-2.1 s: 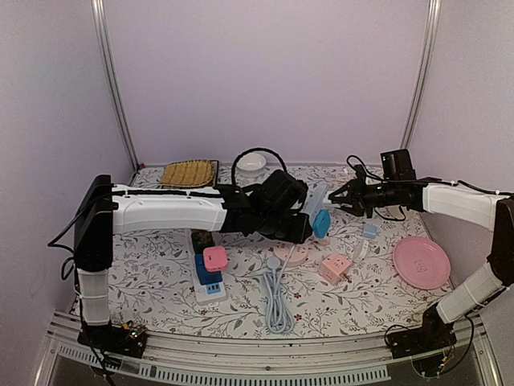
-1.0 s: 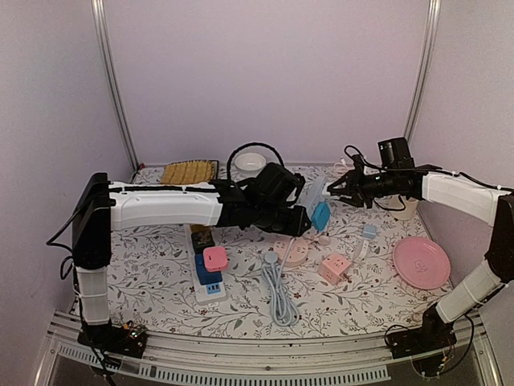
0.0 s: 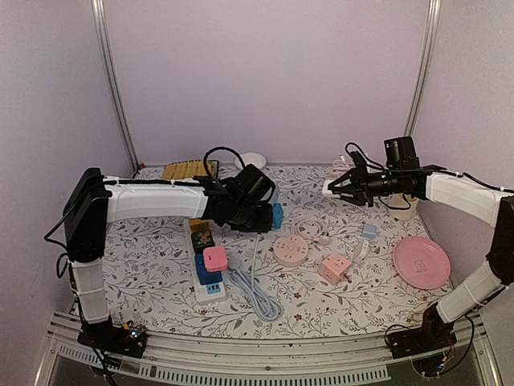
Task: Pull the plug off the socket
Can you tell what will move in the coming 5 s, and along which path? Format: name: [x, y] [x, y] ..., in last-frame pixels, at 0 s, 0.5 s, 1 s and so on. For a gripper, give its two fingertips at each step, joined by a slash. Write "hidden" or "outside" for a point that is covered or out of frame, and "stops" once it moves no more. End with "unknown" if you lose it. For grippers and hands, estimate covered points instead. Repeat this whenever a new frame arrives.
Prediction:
light blue power strip: [267, 203] [276, 196] [279, 190] [286, 182] [293, 185] [305, 186] [319, 174] [318, 174] [313, 177] [310, 176] [307, 177]
small white plug: [328, 188] [334, 210] [344, 219] [357, 225] stops
bright blue square plug: [276, 216] [285, 211] [288, 206] [296, 198] [302, 201] [314, 202] [327, 186] [327, 181] [323, 184] [323, 187] [321, 189]
robot's left gripper: [261, 224]/[269, 224] [269, 220]/[277, 221] [270, 217]/[278, 217] [278, 206]/[286, 207] [283, 209]/[291, 210] [295, 210]/[302, 210] [308, 196]/[314, 196] [306, 196]/[312, 195] [301, 202]/[308, 201] [301, 199]/[308, 199] [295, 201]/[303, 202]
robot's right gripper: [330, 188]/[333, 194] [334, 212]/[338, 217] [343, 215]/[351, 222] [353, 212]/[368, 224] [353, 203]/[370, 218] [339, 186]/[348, 201] [329, 181]/[332, 194] [330, 177]/[329, 185] [328, 183]/[327, 189] [324, 188]/[324, 195] [322, 192]/[322, 195]

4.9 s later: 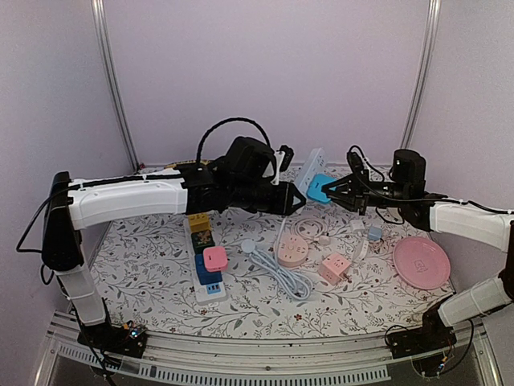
light blue power strip: [308, 177] [304, 181] [288, 194] [271, 207] [259, 218] [255, 222] [255, 222] [255, 222] [255, 222] hidden hidden
bright blue square plug: [321, 188] [317, 195] [318, 203] [320, 211] [322, 212] [323, 199] [324, 204] [325, 204] hidden hidden hidden
robot's left gripper: [296, 201]/[304, 202] [290, 205]/[298, 206] [264, 209]/[272, 210] [256, 223]/[264, 223] [251, 231]/[264, 230] [241, 214]/[266, 212] [207, 223]/[233, 216] [174, 227]/[200, 218] [166, 248]/[185, 239] [176, 258]/[189, 252] [181, 264]/[193, 259]
robot's right gripper: [323, 191]/[323, 194] [320, 196]/[320, 199] [321, 199]/[321, 203] [322, 203]/[323, 207] [323, 213]/[325, 216] [322, 197]/[324, 199] [325, 201]/[331, 207] [327, 197]/[345, 209] [237, 233]/[262, 239] [208, 256]/[228, 263] [209, 258]/[218, 265]

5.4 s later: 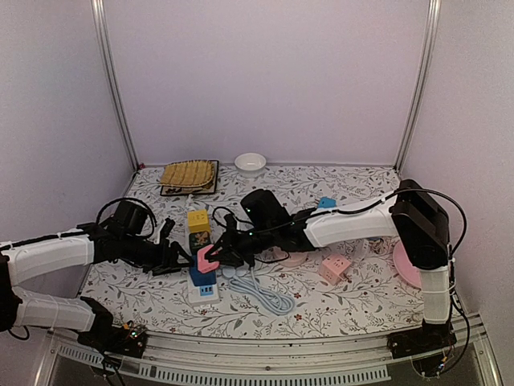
pink square plug: [208, 259] [206, 259] [205, 259] [195, 237] [236, 257] [298, 291] [316, 302] stops
robot's left gripper: [181, 268]/[194, 263] [182, 268]/[194, 264] [181, 268]/[193, 263] [181, 268]/[193, 263] [180, 260]/[193, 255] [182, 248]/[195, 244] [182, 246]/[195, 242] [180, 247]/[193, 243] [179, 247]/[192, 243] [180, 251]/[196, 246] [182, 262]/[207, 257]
robot's right gripper: [208, 258]/[211, 260] [205, 258]/[208, 261] [203, 257]/[206, 260] [194, 236]/[197, 239] [234, 256]/[238, 258] [298, 290]/[302, 291] [307, 298]/[325, 302] [294, 268]/[329, 274] [310, 236]/[344, 247] [304, 230]/[338, 239] [302, 239]/[335, 245]

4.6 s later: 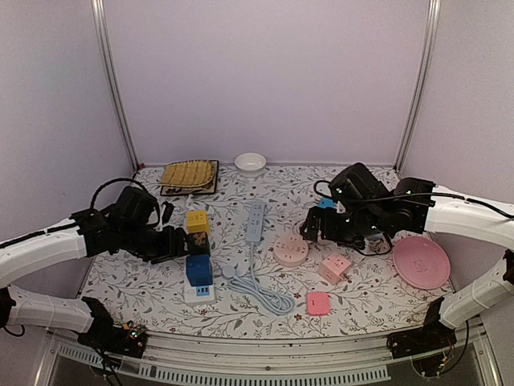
long white power strip: [198, 260] [198, 260] [207, 260] [214, 260] [232, 266] [243, 271] stops
dark blue cube adapter: [199, 270] [199, 270] [211, 269] [219, 269] [236, 278] [248, 284] stops
dark green cube adapter: [198, 244] [198, 244] hidden hidden hidden hidden [244, 256] hidden hidden hidden hidden
yellow cube adapter: [197, 222] [197, 222] hidden hidden [230, 226] [241, 231] [241, 232] hidden hidden [241, 232] [241, 232]
robot's left gripper: [179, 254]/[197, 249] [186, 265]/[212, 259] [198, 270]/[228, 266] [204, 269]/[226, 266] [227, 278]/[250, 276] [235, 279]/[265, 276] [209, 253]/[233, 246] [205, 246]/[225, 242] [216, 249]/[234, 246] [217, 257]/[234, 254] [221, 256]/[238, 254]
robot's right gripper: [302, 230]/[335, 238] [300, 239]/[332, 243] [298, 250]/[328, 248] [297, 249]/[325, 245] [296, 250]/[323, 246] [293, 253]/[321, 250] [266, 265]/[298, 262] [213, 275]/[252, 272] [231, 280]/[270, 279] [235, 287]/[267, 286] [235, 282]/[263, 282]

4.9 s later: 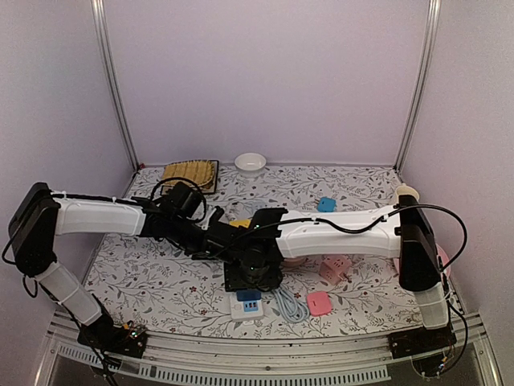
dark blue cube adapter: [248, 285] [248, 285] [248, 283] [244, 271] [249, 235] [313, 201] [350, 188] [354, 194] [359, 199] [367, 203] [367, 203]
robot's left gripper: [220, 257]/[237, 254] [223, 256]/[240, 254] [223, 257]/[239, 255] [222, 256]/[238, 255] [221, 254]/[237, 252] [219, 236]/[237, 235] [208, 221]/[227, 218] [198, 219]/[217, 214] [198, 220]/[217, 213] [197, 222]/[216, 216] [194, 229]/[212, 224]
robot's right gripper: [235, 283]/[264, 282] [236, 280]/[259, 278] [236, 279]/[259, 276] [234, 269]/[257, 266] [234, 226]/[258, 226] [310, 190]/[328, 198] [351, 174]/[364, 185] [351, 186]/[362, 197] [355, 192]/[371, 206] [361, 196]/[379, 210] [323, 202]/[347, 210]

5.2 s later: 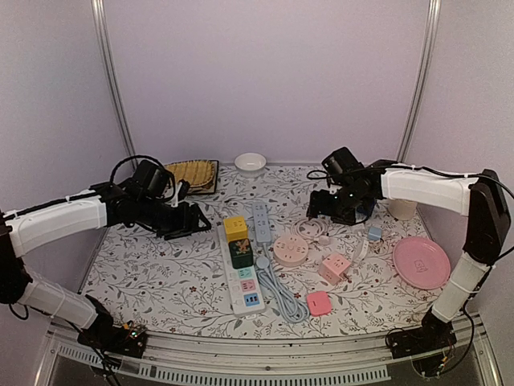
long white power strip: [241, 269] [241, 269] [241, 269] [241, 269] [240, 275] [233, 293] stops
dark green cube adapter: [241, 253] [241, 253] [241, 253] [242, 254] [240, 260] [232, 276] [232, 279] [231, 268] [235, 239] [267, 204] [284, 185]
yellow cube adapter: [235, 228] [235, 228] [235, 228] [235, 228] [233, 234] [224, 251] stops
robot's left gripper: [192, 232]/[210, 227] [182, 243]/[201, 239] [177, 245]/[195, 241] [176, 245]/[194, 241] [182, 247]/[199, 243] [189, 254]/[207, 249] [194, 256]/[211, 251] [196, 255]/[213, 250] [196, 255]/[212, 250] [194, 228]/[211, 222] [188, 225]/[206, 218]
robot's right gripper: [308, 214]/[334, 220] [244, 234]/[274, 234] [231, 247]/[261, 244] [232, 257]/[254, 254] [230, 264]/[250, 260] [221, 286]/[242, 279] [222, 284]/[243, 278] [218, 273]/[239, 266] [226, 243]/[248, 239] [255, 203]/[275, 204] [277, 187]/[293, 193]

